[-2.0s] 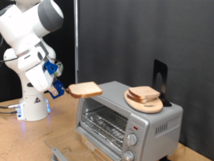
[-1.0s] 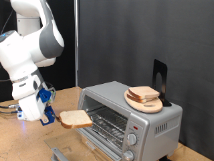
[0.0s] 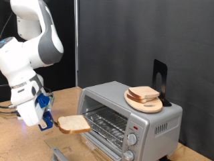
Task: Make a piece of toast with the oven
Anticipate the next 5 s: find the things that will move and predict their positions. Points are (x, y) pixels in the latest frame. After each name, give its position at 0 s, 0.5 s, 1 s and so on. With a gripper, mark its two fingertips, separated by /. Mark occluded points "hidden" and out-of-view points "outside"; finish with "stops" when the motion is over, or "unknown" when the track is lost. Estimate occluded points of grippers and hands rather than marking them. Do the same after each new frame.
slice of white bread: (74, 124) (81, 124) (88, 124) (94, 122) (99, 120) (102, 121) (99, 122) (97, 122) (96, 122) (101, 119) (105, 117)
spatula with blue grip block: (49, 121) (57, 121) (65, 121) (72, 119) (79, 116) (82, 115) (80, 115) (77, 115) (76, 114) (81, 111) (85, 109)
gripper: (45, 125)/(46, 121) (52, 125)/(53, 121) (61, 126)/(62, 122) (69, 122)/(69, 119) (76, 119)/(76, 116) (80, 117)/(80, 115) (82, 116)/(81, 114) (77, 117)/(76, 115) (72, 118)/(71, 116) (78, 115)/(78, 112) (85, 110)/(84, 108)

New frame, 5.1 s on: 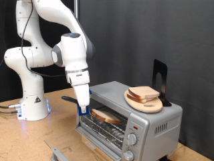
slice of white bread: (105, 116) (104, 119) (104, 120) (104, 121) (104, 120) (109, 119) (110, 118) (110, 119) (110, 120) stops
spatula with blue grip block: (86, 108) (84, 110) (84, 109) (79, 110) (76, 110) (82, 108) (84, 107) (76, 106) (68, 105) (61, 104) (54, 90)
gripper: (84, 111)/(83, 109) (81, 113)/(80, 111) (82, 113)/(81, 111) (78, 114)/(76, 112) (74, 114)/(72, 112) (79, 111)/(78, 109) (81, 111)/(80, 109) (71, 113)/(70, 111) (61, 112)/(60, 109) (57, 107)/(57, 104) (52, 97)/(52, 93)

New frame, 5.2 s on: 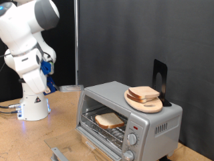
spatula with blue grip block: (52, 85) (48, 79) (67, 71) (84, 65) (98, 64) (109, 68) (113, 76) (111, 81) (110, 84) stops
gripper: (48, 90)/(48, 85) (44, 84)/(44, 79) (64, 74)/(63, 71) (82, 67)/(81, 65) (96, 66)/(94, 64) (109, 70)/(107, 68) (111, 79)/(110, 77) (109, 84)/(108, 82) (108, 86)/(106, 83) (108, 88)/(106, 82) (110, 88)/(106, 83)

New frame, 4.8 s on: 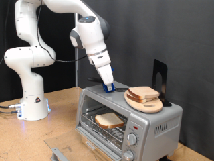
gripper: (109, 88)/(106, 83) (110, 88)/(106, 83) (108, 83)/(104, 79) (104, 74)/(100, 69) (96, 73)/(93, 67) (85, 74)/(82, 66) (71, 76)/(71, 63) (69, 70)/(68, 56) (74, 73)/(77, 57) (61, 79)/(67, 62) (53, 80)/(60, 63)

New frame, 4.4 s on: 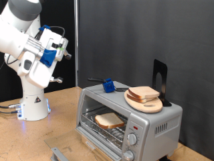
gripper: (63, 78)/(69, 61) (54, 79)/(61, 62) (53, 80)/(59, 62) (43, 98)/(49, 80) (34, 117)/(42, 99) (32, 113)/(39, 94) (26, 122)/(34, 103) (26, 136)/(34, 118) (30, 144)/(38, 126) (36, 147)/(44, 130) (44, 145)/(51, 128)

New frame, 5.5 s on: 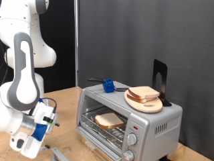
glass oven door with grey handle: (80, 151) (80, 150) (81, 142) (85, 133) (92, 126) (96, 124) (100, 122) (103, 121) stops
gripper: (50, 144)/(57, 128) (51, 143)/(58, 126) (53, 128)/(58, 112) (60, 113)/(63, 96) (75, 101)/(77, 85) (84, 97)/(87, 82) (81, 94)/(84, 78) (67, 94)/(71, 77) (65, 94)/(70, 77) (63, 105)/(68, 86) (55, 126)/(62, 106)

